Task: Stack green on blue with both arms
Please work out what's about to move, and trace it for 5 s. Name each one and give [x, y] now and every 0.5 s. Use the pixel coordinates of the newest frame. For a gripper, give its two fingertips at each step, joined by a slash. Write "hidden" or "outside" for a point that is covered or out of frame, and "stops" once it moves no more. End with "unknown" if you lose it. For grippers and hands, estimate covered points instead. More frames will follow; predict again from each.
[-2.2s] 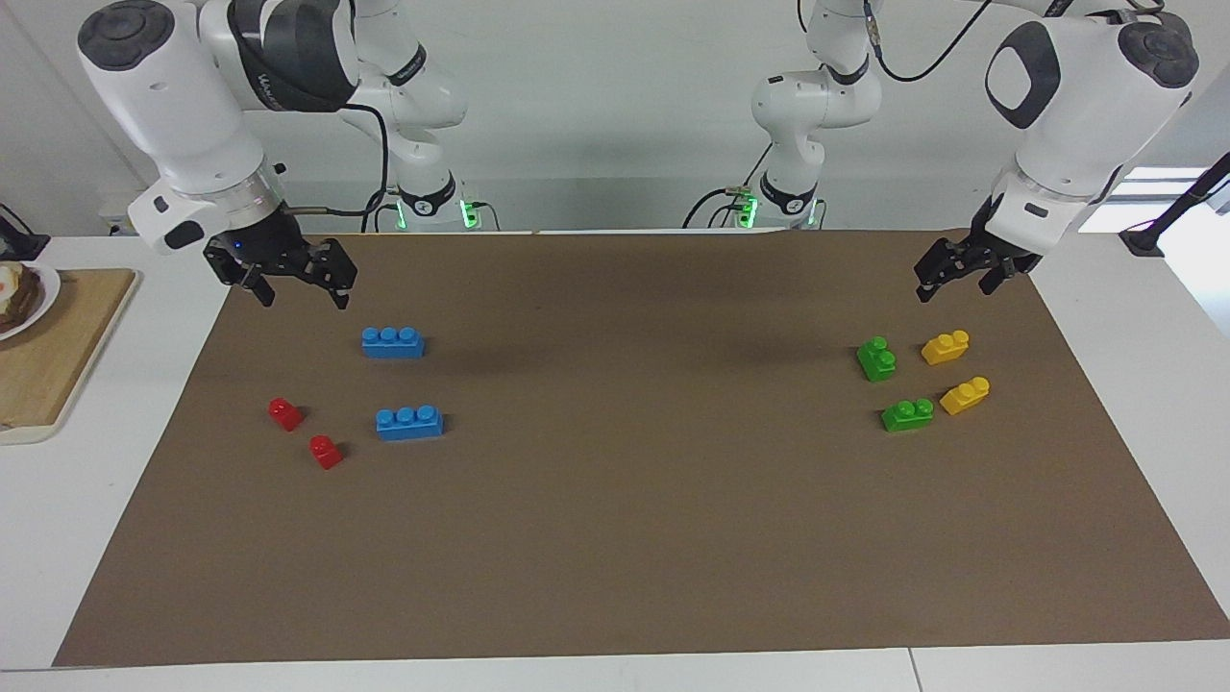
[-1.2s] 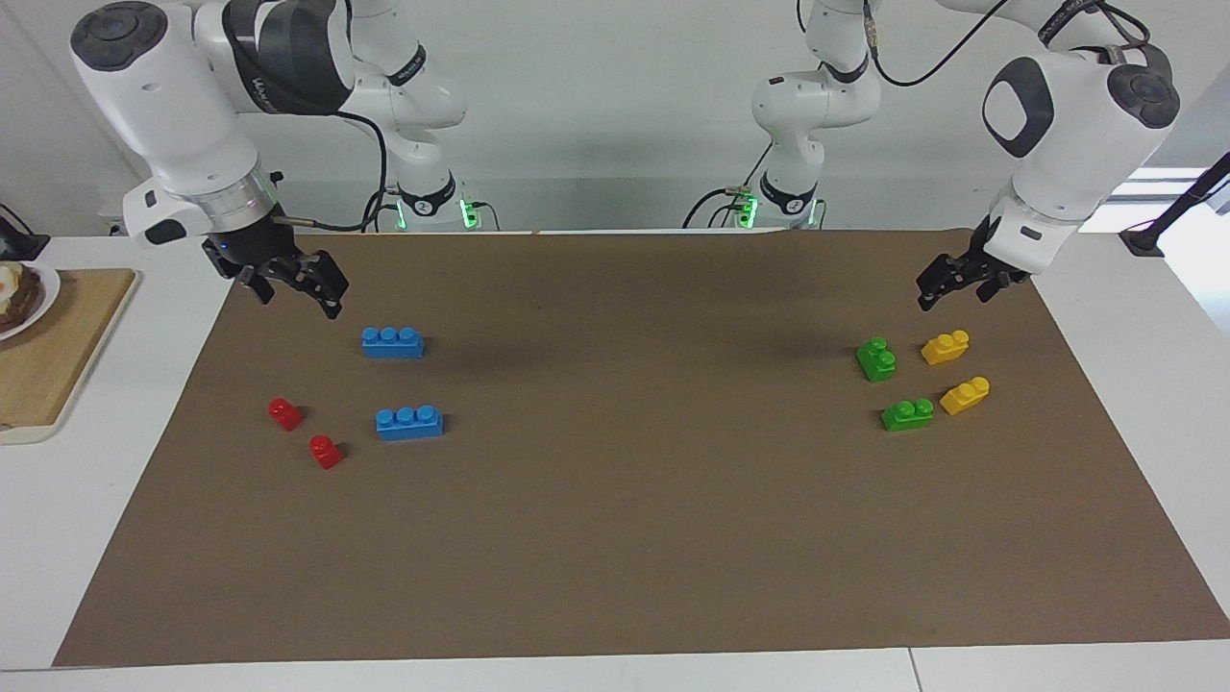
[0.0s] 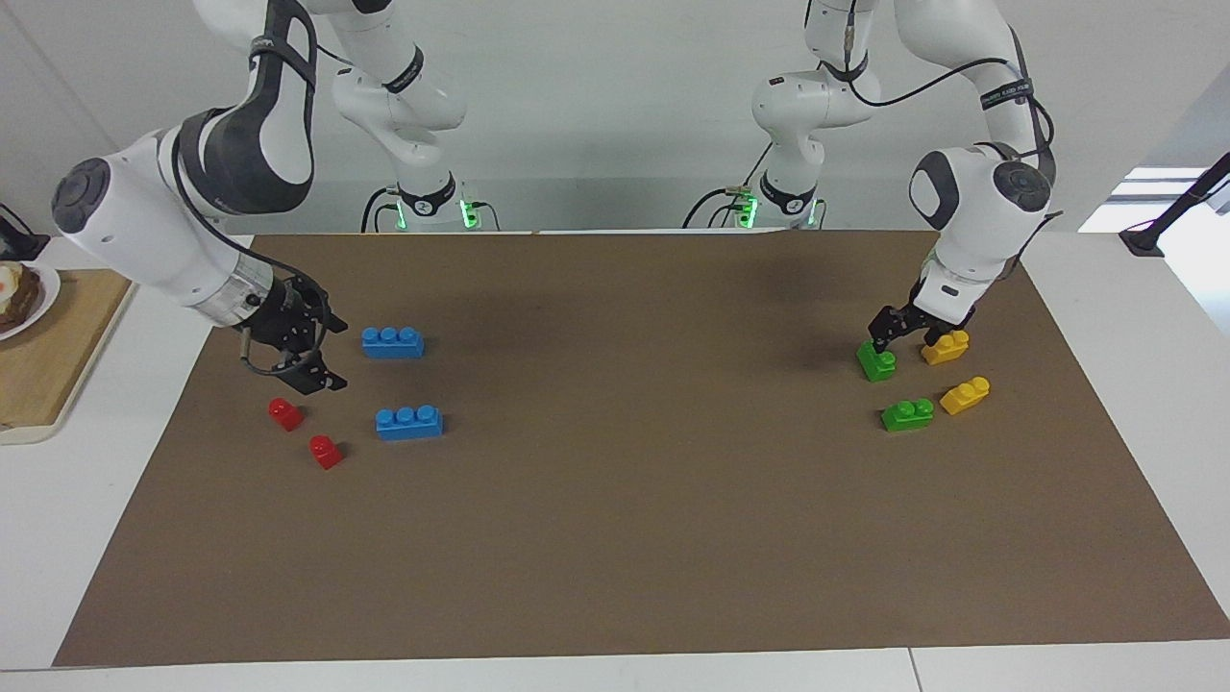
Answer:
blue toy brick: [409, 423] [409, 423] [409, 423] [409, 423] [409, 423] [409, 423] [412, 420] [442, 417] [481, 414] [587, 392] [635, 384]
green toy brick: [876, 359] [876, 359] [876, 359] [879, 361] [884, 360] [885, 359] [881, 359] [873, 359] [864, 359] [849, 359] [828, 360]
robot's left gripper: [881, 350]/[928, 343] [863, 363]/[908, 356] [858, 364]/[903, 356] [868, 366]/[884, 363] [874, 365]/[890, 361] [872, 367]/[886, 359] [870, 367]/[883, 358] [869, 368]/[881, 359] [858, 371]/[866, 359] [843, 373]/[847, 359] [835, 376]/[835, 360]
robot's right gripper: [344, 334]/[343, 386] [363, 360]/[361, 411] [377, 372]/[376, 420] [386, 387]/[382, 434] [387, 394]/[384, 440] [393, 401]/[387, 444] [395, 408]/[391, 440] [394, 418]/[392, 435] [449, 418]/[448, 436] [583, 388]/[583, 405] [614, 383]/[614, 400]

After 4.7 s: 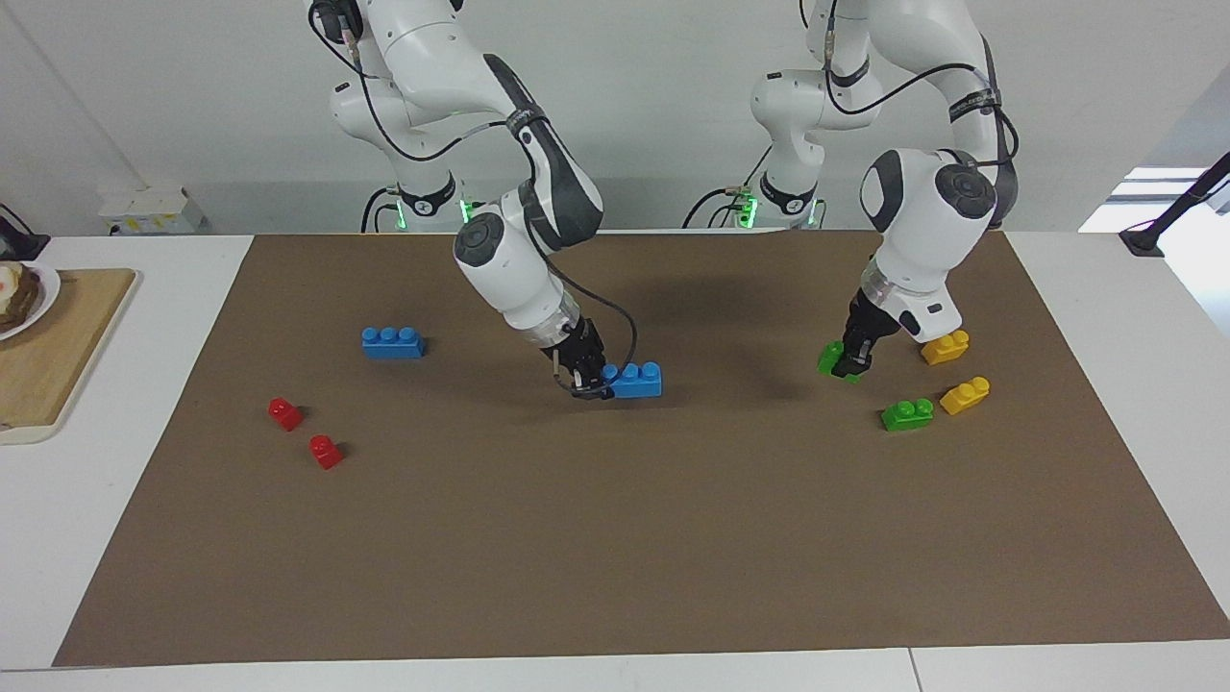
green toy brick: [840, 359] [818, 361] [776, 367] [706, 376] [675, 387] [657, 382] stops
robot's left gripper: [840, 374]/[842, 359] [822, 376]/[820, 360] [781, 382]/[776, 365] [714, 390]/[708, 373] [676, 401]/[669, 385] [660, 397]/[654, 381] [660, 394]/[655, 377] [656, 389]/[651, 373] stops

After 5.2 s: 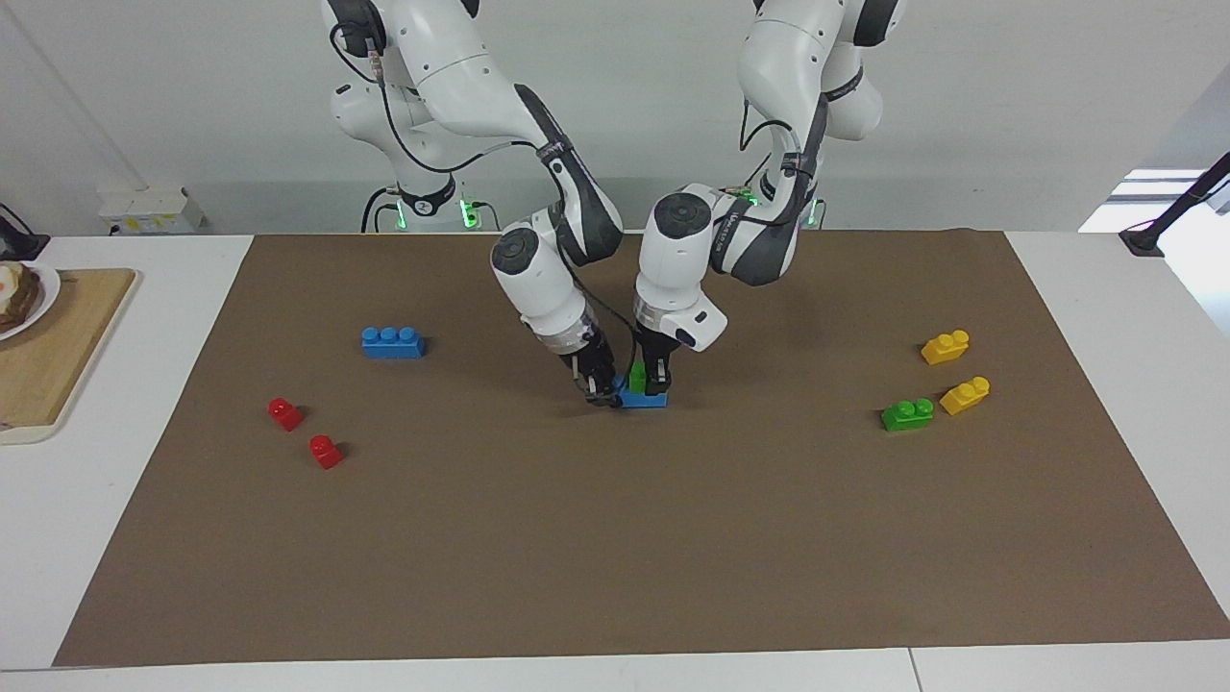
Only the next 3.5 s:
robot's left gripper: [652, 396]/[649, 376] [700, 418]/[685, 373] [780, 386]/[770, 338] [864, 373]/[866, 325] [910, 327]/[942, 294] [912, 315]/[954, 291] [919, 298]/[969, 281] [939, 283]/[996, 272]
robot's right gripper: [619, 391]/[619, 406] [610, 381]/[609, 420] [592, 378]/[587, 423] [534, 362]/[532, 409] [432, 358]/[453, 395] [330, 323]/[383, 340] [295, 288]/[360, 293] [286, 286]/[352, 288]

